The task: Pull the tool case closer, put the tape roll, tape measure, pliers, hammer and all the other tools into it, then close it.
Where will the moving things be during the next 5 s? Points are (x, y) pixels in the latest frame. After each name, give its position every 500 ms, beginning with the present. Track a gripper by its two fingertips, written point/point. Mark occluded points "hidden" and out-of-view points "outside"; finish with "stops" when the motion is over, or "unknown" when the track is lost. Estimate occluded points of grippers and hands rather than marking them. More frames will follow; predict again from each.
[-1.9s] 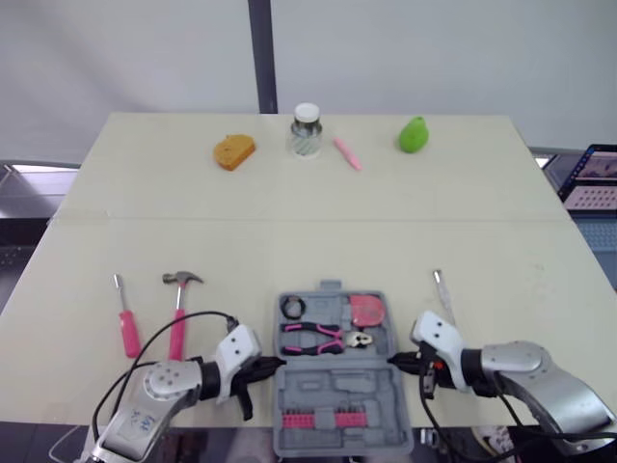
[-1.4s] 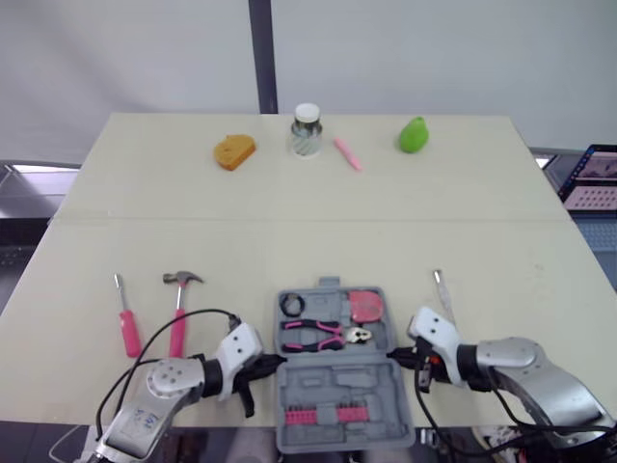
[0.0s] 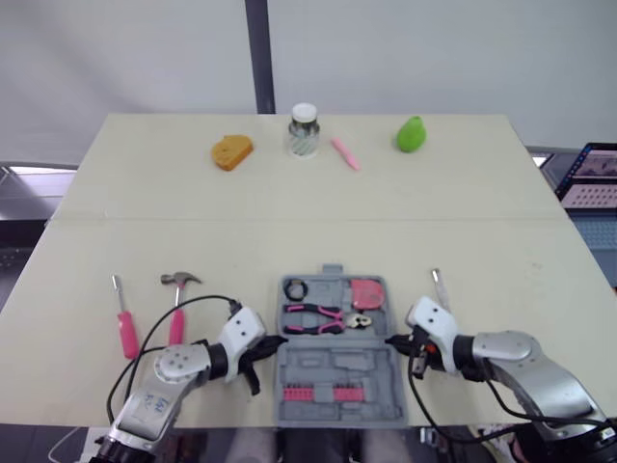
grey tool case: (338, 347) (338, 341) (337, 334) (337, 331) stops
left gripper: (288, 339)/(288, 341) (288, 332)/(288, 335) (288, 326)/(288, 329) (289, 322)/(289, 325) (290, 321)/(290, 324) (290, 320)/(290, 322) (290, 319)/(290, 322) (273, 313)/(273, 315) (243, 301)/(244, 304) (226, 320)/(236, 336) (212, 346)/(234, 379)
right gripper: (385, 340)/(385, 342) (384, 333)/(384, 336) (383, 327)/(383, 330) (383, 324)/(383, 327) (383, 322)/(383, 325) (383, 320)/(383, 323) (383, 321)/(383, 324) (398, 322)/(398, 325) (424, 324)/(424, 327) (436, 334)/(431, 349) (445, 347)/(434, 378)

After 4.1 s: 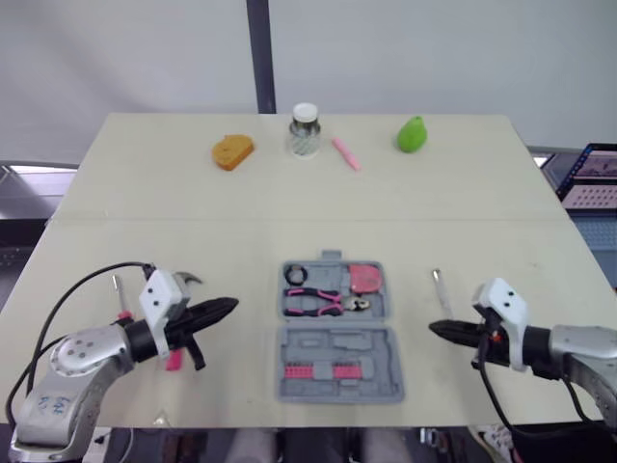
left gripper: (237, 299)/(238, 302) (223, 325)/(236, 345) (209, 352)/(234, 388) (214, 350)/(237, 394) (223, 341)/(242, 391) (231, 333)/(247, 388) (236, 330)/(250, 384) (240, 328)/(254, 381) stops
right gripper: (429, 324)/(429, 327) (438, 337)/(432, 355) (447, 350)/(434, 383) (449, 354)/(435, 391) (450, 356)/(435, 393) (453, 353)/(437, 389) (460, 326)/(444, 363) (466, 301)/(451, 338) (464, 279)/(457, 321) (474, 276)/(457, 310) (477, 283)/(449, 306)

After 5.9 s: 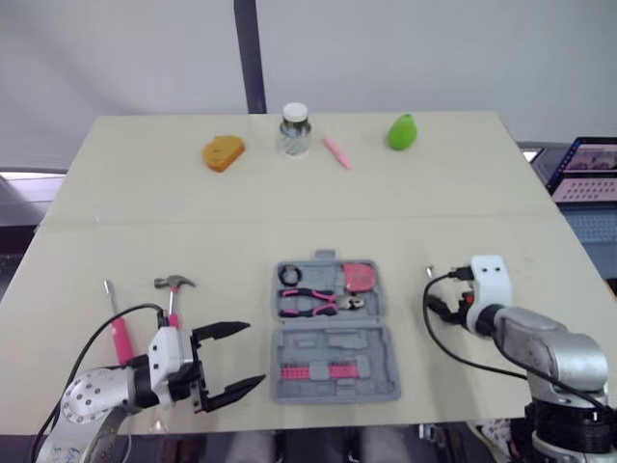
clear tester screwdriver: (440, 297) (439, 297) (439, 296) (440, 294) (435, 289) (408, 287) (372, 312) (345, 329) (329, 330) (318, 331) (315, 331)
left gripper: (251, 325)/(266, 375) (250, 325)/(266, 376) (249, 326)/(265, 377) (251, 324)/(268, 375) (250, 316)/(267, 365) (239, 313)/(256, 361) (233, 317)/(251, 364) (228, 322)/(247, 369) (220, 338)/(238, 386) (215, 347)/(232, 396) (212, 346)/(230, 395)
right gripper: (461, 295)/(427, 300) (454, 296)/(429, 298) (448, 296)/(431, 297) (439, 295)/(433, 297) (430, 290)/(427, 293) (405, 286)/(403, 289) (370, 310)/(369, 315) (343, 327)/(343, 333) (327, 328)/(327, 334) (317, 327)/(317, 336) (315, 325)/(315, 340)

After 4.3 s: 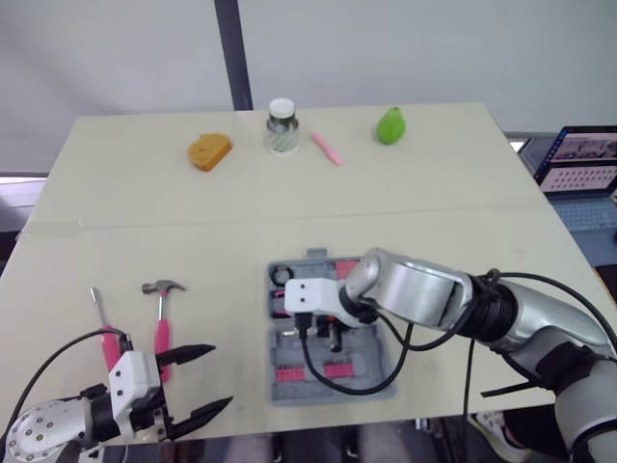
left gripper: (216, 347)/(233, 396) (213, 346)/(231, 395) (210, 345)/(229, 394) (211, 343)/(230, 392) (217, 338)/(236, 387) (222, 334)/(241, 383) (225, 330)/(243, 378) (225, 334)/(244, 381) (226, 331)/(245, 379) (228, 330)/(248, 378) (231, 331)/(252, 379)
right gripper: (318, 328)/(318, 335) (316, 326)/(316, 339) (314, 323)/(313, 343) (312, 322)/(311, 342) (311, 322)/(310, 332) (309, 323)/(309, 326) (307, 329)/(307, 332) (308, 329)/(308, 332) (308, 331)/(308, 334) (310, 333)/(310, 336) (318, 326)/(318, 328)

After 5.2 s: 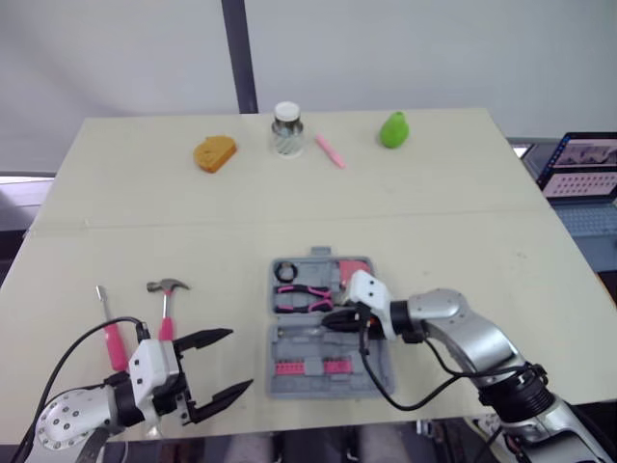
left gripper: (233, 331)/(254, 379) (236, 332)/(256, 380) (235, 332)/(255, 381) (235, 332)/(255, 381) (235, 333)/(255, 382) (235, 333)/(255, 382) (239, 324)/(258, 372) (233, 329)/(253, 376) (219, 347)/(241, 394) (197, 319)/(237, 346) (161, 319)/(208, 334)
right gripper: (321, 321)/(321, 324) (325, 325)/(325, 328) (313, 327)/(313, 330) (312, 328)/(312, 331) (312, 328)/(312, 331) (312, 329)/(312, 332) (324, 311)/(324, 314) (364, 313)/(361, 329) (417, 337)/(409, 374) (432, 321)/(419, 365) (429, 316)/(417, 363)

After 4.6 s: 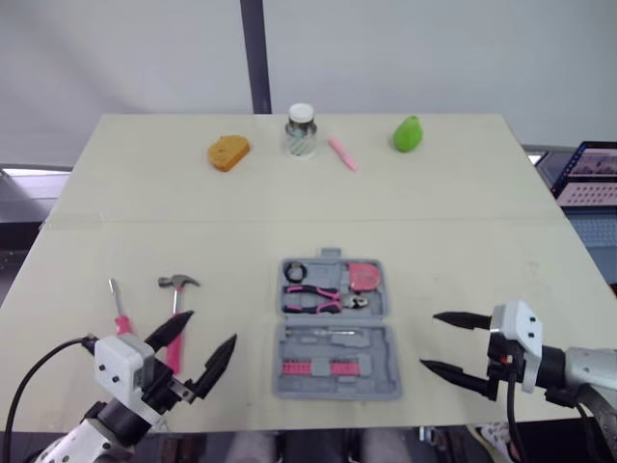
pink-handled hammer: (176, 321) (177, 320) (178, 319) (176, 321) (176, 321) (177, 320) (178, 319) (182, 317) (186, 314) (195, 296) (235, 294)
left gripper: (193, 311)/(236, 334) (153, 322)/(201, 334) (113, 333)/(165, 334) (128, 303)/(184, 301) (146, 295)/(197, 294) (154, 291)/(203, 290) (160, 288)/(208, 287) (175, 287)/(206, 286) (195, 283)/(199, 284) (218, 268)/(223, 272) (267, 276)/(269, 280)
right gripper: (433, 315)/(419, 361) (428, 316)/(416, 363) (423, 317)/(414, 366) (432, 318)/(422, 367) (424, 314)/(414, 366) (429, 310)/(417, 361) (437, 306)/(423, 355) (438, 303)/(423, 351) (437, 301)/(423, 348) (434, 294)/(419, 340) (435, 298)/(420, 344)

